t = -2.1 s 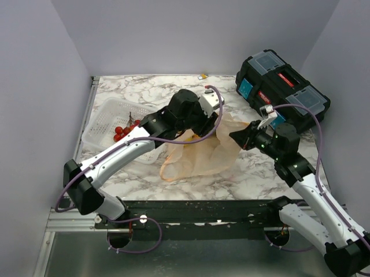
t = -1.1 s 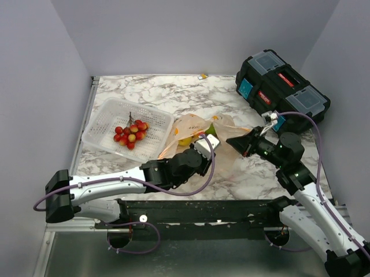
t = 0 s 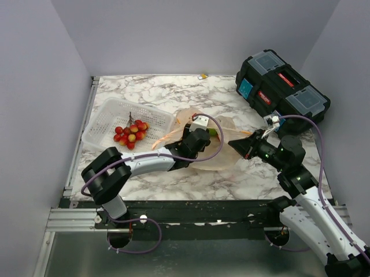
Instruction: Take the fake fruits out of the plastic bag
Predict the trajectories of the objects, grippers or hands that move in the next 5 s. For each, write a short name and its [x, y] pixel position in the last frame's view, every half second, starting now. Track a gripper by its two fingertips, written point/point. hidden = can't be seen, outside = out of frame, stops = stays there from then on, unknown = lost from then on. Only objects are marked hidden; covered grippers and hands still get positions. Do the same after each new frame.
translucent beige plastic bag: [203, 139] [205, 137] [205, 134] [204, 133] [205, 138] [205, 139] [207, 137] [205, 139] [205, 139] [205, 138] [207, 127]
orange-yellow fake mango: hidden hidden hidden [205, 126] hidden hidden [202, 127] [202, 127] hidden hidden [211, 121]
robot's left gripper: [191, 135]/[201, 138] [182, 131]/[198, 135] [186, 130]/[193, 132] [192, 130]/[193, 131] [197, 136]/[198, 137] [194, 142]/[204, 147] [179, 126]/[194, 141] [151, 132]/[172, 138] [164, 142]/[172, 144] [167, 149]/[167, 149] [177, 126]/[178, 126]
robot's right gripper: [229, 141]/[229, 141] [229, 143]/[229, 143] [230, 143]/[230, 143] [230, 144]/[230, 144] [228, 147]/[228, 147] [230, 152]/[232, 152] [233, 136]/[248, 137] [226, 116]/[240, 113] [199, 132]/[219, 122] [223, 127]/[230, 123] [239, 97]/[239, 97]

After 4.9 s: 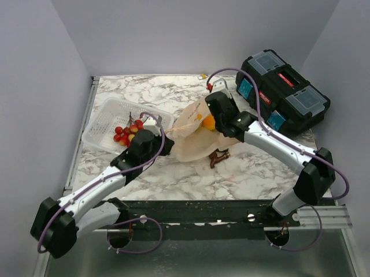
translucent beige plastic bag: [203, 130] [216, 117] [212, 133] [214, 134] [212, 133] [209, 133] [208, 133] [208, 133] [210, 132] [214, 130] [215, 130]
green fake fruit: hidden [224, 123] hidden hidden [224, 127] [225, 128] [226, 130] [227, 132] hidden hidden hidden
robot's left gripper: [173, 141]/[173, 141] [184, 106]/[184, 106] [180, 134]/[180, 134] [175, 129]/[186, 132] [198, 155]/[206, 166] [213, 141]/[225, 147] [215, 132]/[225, 134] [221, 133]/[232, 134] [222, 135]/[232, 130] [229, 138]/[239, 127] [236, 138]/[238, 135]
robot's right gripper: [235, 107]/[235, 107] [230, 102]/[236, 99] [230, 132]/[250, 125] [231, 142]/[250, 138] [237, 141]/[237, 141] [232, 138]/[232, 138] [229, 137]/[229, 137] [232, 137]/[232, 137] [230, 139]/[230, 139] stops

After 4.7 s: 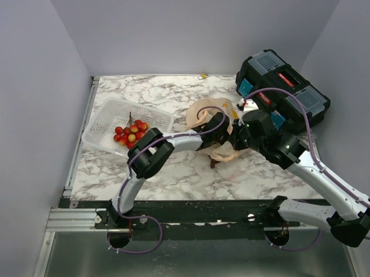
translucent beige plastic bag: [215, 129] [214, 131] [217, 134] [222, 137] [221, 131] [210, 125] [196, 137] [188, 149] [188, 156] [193, 155] [199, 155]
orange-yellow fake mango: hidden hidden hidden hidden [218, 137] [198, 137] [189, 134] [191, 132] hidden hidden hidden
green fake fruit: hidden hidden hidden hidden [234, 143] hidden hidden [195, 149] hidden hidden [199, 156]
robot's left gripper: [234, 138]/[240, 128] [233, 138]/[234, 137] [224, 134]/[225, 133] [221, 138]/[226, 136] [223, 120]/[231, 119] [215, 100]/[224, 101] [195, 119]/[204, 120] [184, 148]/[192, 152] [185, 158]/[192, 161] [184, 147]/[194, 149] [183, 141]/[197, 145]
robot's right gripper: [228, 138]/[228, 138] [232, 141]/[232, 141] [236, 152]/[236, 152] [244, 162]/[244, 162] [242, 132]/[242, 132] [221, 81]/[221, 81] [206, 148]/[206, 148] [206, 166]/[206, 166] [203, 185]/[203, 185] [210, 184]/[210, 184] [212, 184]/[212, 184]

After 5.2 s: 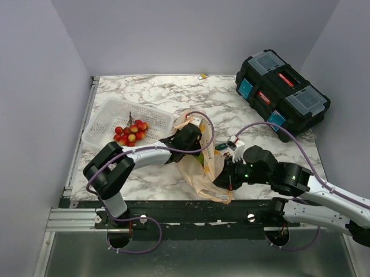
translucent beige plastic bag: [201, 155] [199, 153] [197, 152] [198, 156] [198, 157] [195, 155] [195, 155] [195, 157] [195, 158] [191, 157] [191, 155]
orange-yellow fake mango: hidden [195, 151] [198, 156] [197, 163] [192, 162] [186, 160] [184, 160] [187, 166] [187, 166] [163, 129] [135, 109]
green fake fruit: [199, 158] [199, 158] hidden [194, 159] hidden hidden [197, 163] [196, 163] stops
robot's left gripper: [184, 142]/[197, 147] [185, 144]/[196, 148] [190, 154]/[200, 159] [188, 162]/[196, 169] [180, 158]/[189, 164] [178, 161]/[186, 169] [173, 161]/[182, 169] [182, 163]/[188, 173] [190, 169]/[190, 183] [146, 117]/[159, 124] [116, 107]/[129, 104]
robot's right gripper: [213, 183]/[213, 183] [214, 180]/[214, 180] [219, 163]/[219, 163] [220, 159]/[220, 159] [218, 151]/[218, 151] [211, 139]/[211, 139] [230, 143]/[230, 143] [231, 143]/[231, 143] [223, 144]/[223, 144] [227, 144]/[227, 144] [233, 145]/[233, 145]

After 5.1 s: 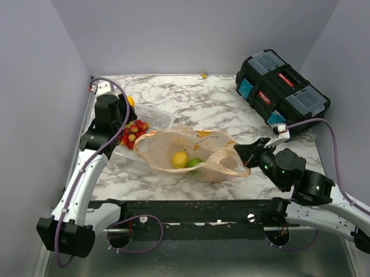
translucent beige plastic bag: [191, 155] [193, 152] [194, 151] [190, 157] [193, 158] [189, 163] [187, 164] [186, 165] [189, 169] [193, 169] [200, 167]
orange-yellow fake mango: [128, 104] [143, 134] [152, 137] [155, 137] stops
yellow fake pear: [180, 160] [181, 159] [181, 159] [180, 159] [181, 160] hidden hidden hidden [182, 156] [184, 156] [182, 152]
robot's left gripper: [120, 112]/[132, 108] [147, 132]/[147, 132] [139, 126]/[148, 124] [150, 122]/[160, 132] [193, 156]/[199, 167] [195, 151]/[203, 159] [191, 155]/[200, 161] [183, 148]/[194, 154] [186, 164]/[194, 170] [187, 163]/[200, 172] [192, 159]/[206, 168]
robot's right gripper: [235, 145]/[235, 145] [238, 144]/[238, 144] [238, 144]/[238, 144] [230, 147]/[230, 147] [229, 149]/[229, 149] [209, 167]/[228, 165] [203, 169]/[219, 167] [191, 173]/[211, 170] [213, 181]/[213, 181] stops

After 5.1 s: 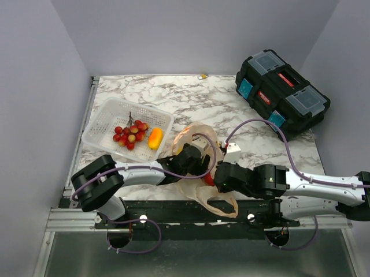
translucent beige plastic bag: [201, 166] [199, 166] [194, 161] [189, 157] [186, 157] stops
green fake fruit: hidden hidden [194, 158] [179, 154] hidden hidden [137, 143] [140, 150] [141, 152] [140, 151] hidden
red fake fruit: [210, 178] [210, 175] [207, 167] [198, 161] stops
robot's left gripper: [194, 159]/[206, 167] [199, 157]/[209, 164] [195, 154]/[204, 164] [180, 146]/[188, 160] [138, 116]/[154, 125] [115, 121]/[130, 117] [130, 145]/[140, 137] [127, 150]/[141, 138] [123, 130]/[141, 122] [157, 117]/[169, 130] [185, 138]/[193, 154]
robot's right gripper: [214, 180]/[214, 180] [217, 178]/[217, 178] [212, 165]/[212, 165] [206, 157]/[206, 157] [208, 160]/[208, 160] [209, 160]/[209, 160] stops

